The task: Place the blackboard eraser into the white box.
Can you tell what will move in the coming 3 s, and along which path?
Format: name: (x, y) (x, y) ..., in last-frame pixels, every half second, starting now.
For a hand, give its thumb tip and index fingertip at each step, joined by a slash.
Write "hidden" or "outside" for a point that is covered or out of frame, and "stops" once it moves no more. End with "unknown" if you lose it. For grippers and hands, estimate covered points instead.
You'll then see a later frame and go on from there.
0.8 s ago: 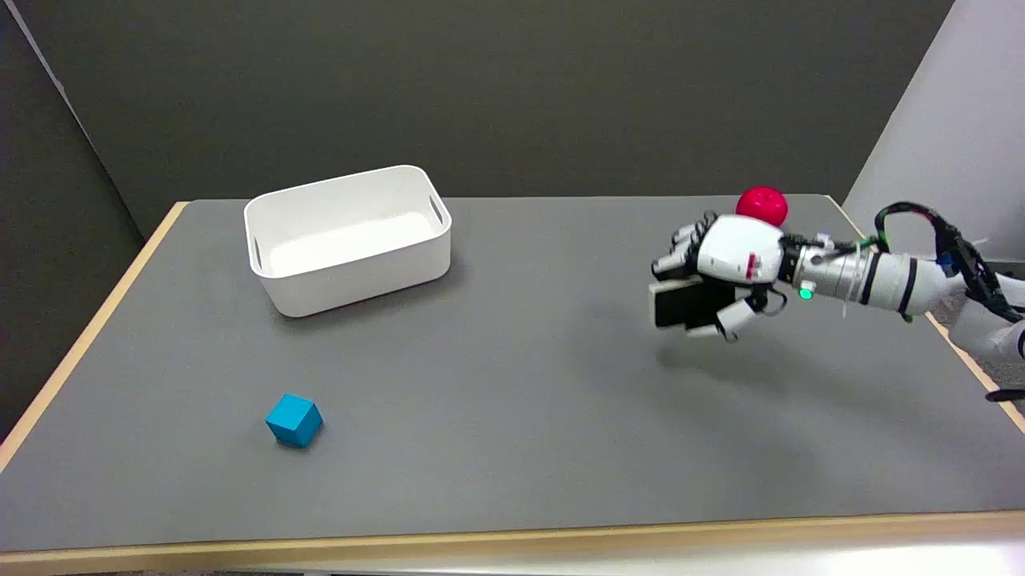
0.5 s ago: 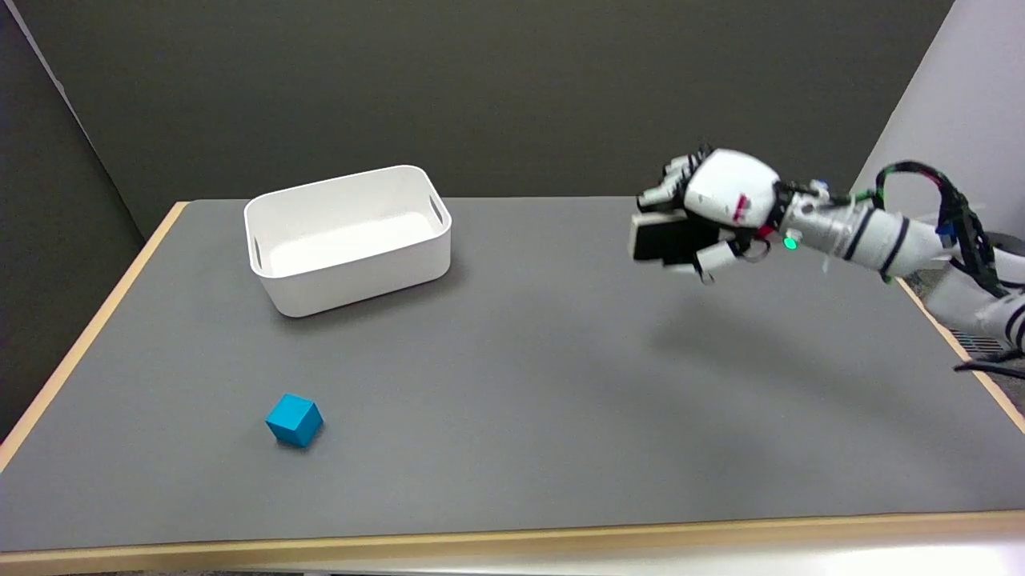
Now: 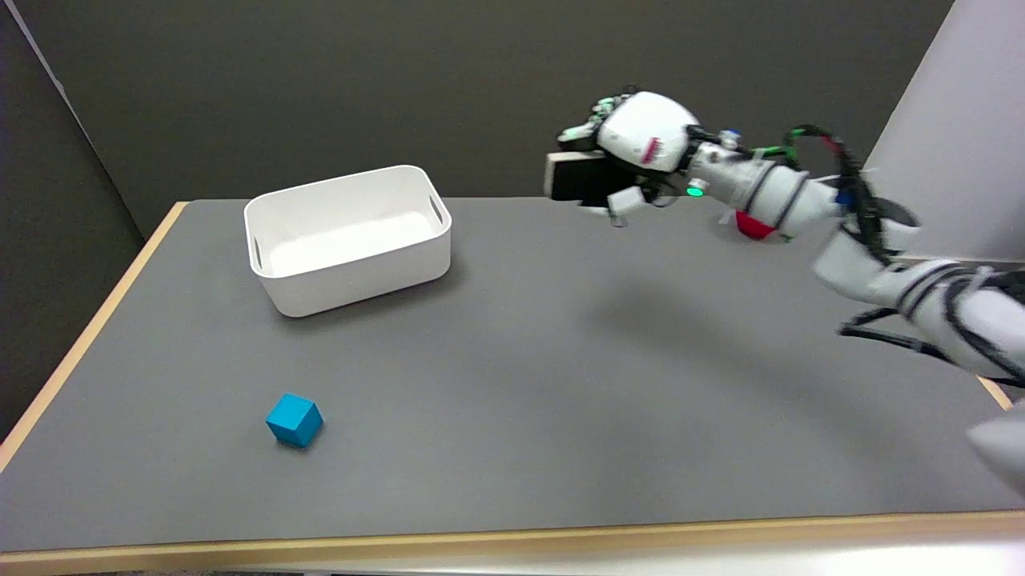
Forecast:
black blackboard eraser: (588, 176) (468, 191) (380, 184) (366, 171) (379, 188) (386, 221) (392, 254)
white robot hand: (580, 206)/(561, 147) (463, 219)/(442, 161) (386, 212)/(362, 154) (377, 199)/(356, 141) (382, 197)/(363, 133) (378, 199)/(358, 126) (375, 202)/(352, 118)

